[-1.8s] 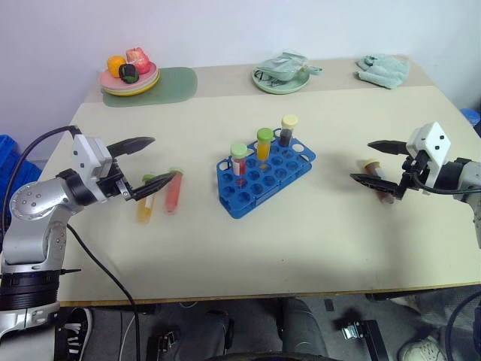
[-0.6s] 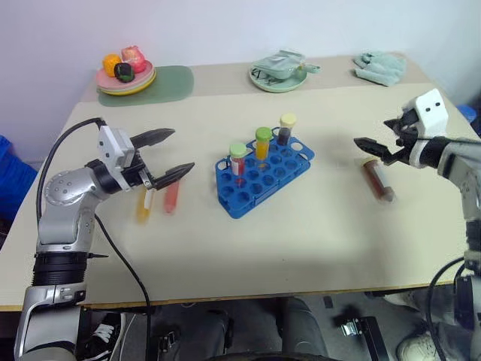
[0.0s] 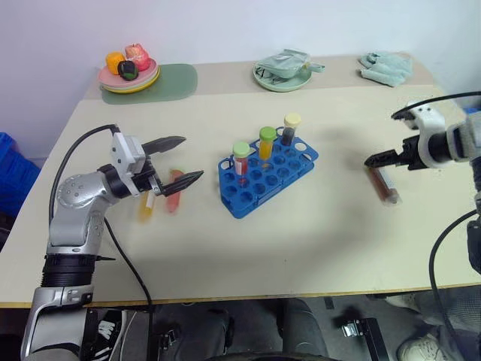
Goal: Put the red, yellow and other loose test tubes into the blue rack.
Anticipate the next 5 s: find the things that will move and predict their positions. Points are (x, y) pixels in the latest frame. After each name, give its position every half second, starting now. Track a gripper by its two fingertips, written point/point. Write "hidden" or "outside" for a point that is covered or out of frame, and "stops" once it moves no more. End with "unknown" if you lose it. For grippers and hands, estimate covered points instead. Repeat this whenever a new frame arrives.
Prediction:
brown test tube with cream cap: (383, 181) (380, 180) (378, 180) (366, 154) (327, 132) (301, 131) (295, 134) (295, 136) (296, 138) (297, 145) (297, 149)
yellow test tube with green cap: (147, 199) (145, 199) (145, 199) (145, 199) (144, 199) (141, 201) stops
left gripper: (186, 138)/(204, 171) (191, 153)/(208, 187) (195, 149)/(211, 187) (197, 145)/(214, 184) (194, 140)/(211, 178) (191, 139)/(207, 177) (189, 141)/(204, 179) (188, 141)/(204, 178) (188, 140)/(204, 178) (188, 139)/(204, 177) (177, 140)/(196, 176)
right gripper: (374, 158)/(365, 163) (374, 175)/(366, 182) (375, 178)/(369, 184) (366, 156)/(359, 161) (330, 134)/(318, 139) (307, 132)/(292, 137) (301, 134)/(286, 139) (301, 136)/(286, 141) (302, 138)/(287, 142) (306, 139)/(283, 147) (321, 144)/(297, 164)

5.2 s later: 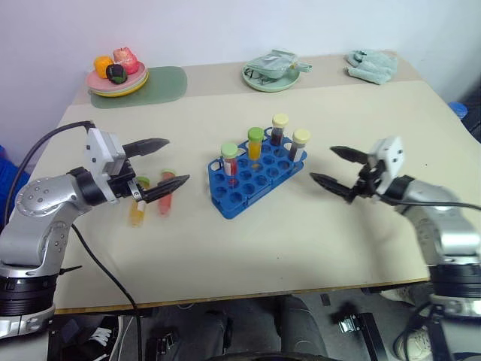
yellow test tube with green cap: (139, 202) (140, 200) (140, 201) (139, 201) (139, 201) (139, 201) (139, 201) (125, 141) (201, 88) (284, 121) (295, 144)
left gripper: (170, 141)/(190, 175) (115, 161)/(146, 178) (121, 181)/(136, 190) (131, 193)/(137, 200) (134, 196)/(141, 205) (137, 195)/(150, 205) (142, 202)/(146, 206) (132, 149)/(135, 151) (195, 95)/(213, 104) (278, 121)/(291, 134) (286, 145)/(299, 156)
right gripper: (329, 147)/(309, 174) (312, 151)/(309, 191) (303, 154)/(302, 197) (299, 155)/(298, 197) (300, 155)/(297, 196) (300, 153)/(297, 194) (300, 153)/(296, 193) (302, 153)/(298, 192) (323, 148)/(313, 183) (343, 156)/(330, 189) (351, 157)/(337, 189)

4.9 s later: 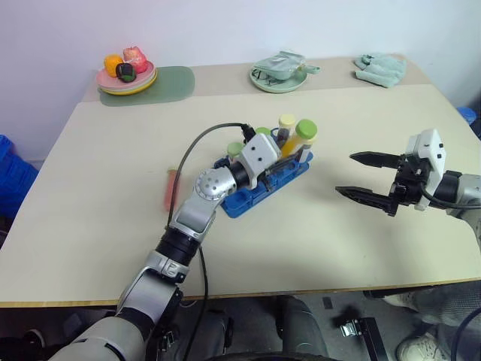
yellow test tube with green cap: (295, 141) (294, 152) (297, 156) (297, 158) (292, 161) (288, 164) (284, 165) (282, 165) stops
left gripper: (286, 142)/(300, 153) (285, 155)/(297, 166) (286, 159)/(298, 171) (286, 157)/(300, 171) (284, 149)/(302, 171) (281, 142)/(304, 171) (250, 103)/(278, 133) (190, 96)/(218, 118) (164, 156)/(172, 165) (165, 175)/(173, 182) (171, 183)/(181, 191)
right gripper: (349, 156)/(335, 188) (361, 163)/(346, 194) (367, 166)/(352, 197) (367, 165)/(352, 196) (366, 161)/(351, 193) (366, 157)/(350, 189) (366, 152)/(349, 184) (364, 150)/(349, 182) (361, 154)/(351, 188) (359, 159)/(349, 192) (358, 161)/(348, 193)

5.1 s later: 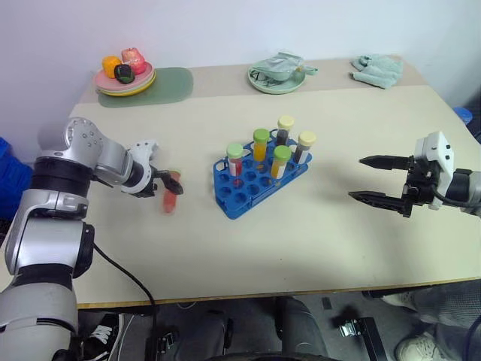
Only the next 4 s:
red test tube with light green cap: (170, 192) (165, 176) (184, 148) (248, 137) (264, 168) (271, 174) (270, 175) (265, 170) (256, 183)
left gripper: (172, 184)/(183, 193) (171, 176)/(175, 180) (188, 150)/(194, 158) (243, 131)/(255, 146) (257, 165)/(268, 180) (262, 171)/(273, 186) (264, 172)/(275, 187) (258, 170)/(272, 181) (249, 167)/(273, 196)
right gripper: (358, 161)/(348, 193) (358, 160)/(347, 193) (358, 158)/(347, 191) (358, 153)/(346, 187) (365, 168)/(354, 200) (365, 172)/(355, 204) (366, 171)/(355, 203) (366, 168)/(355, 201) (368, 164)/(356, 196)

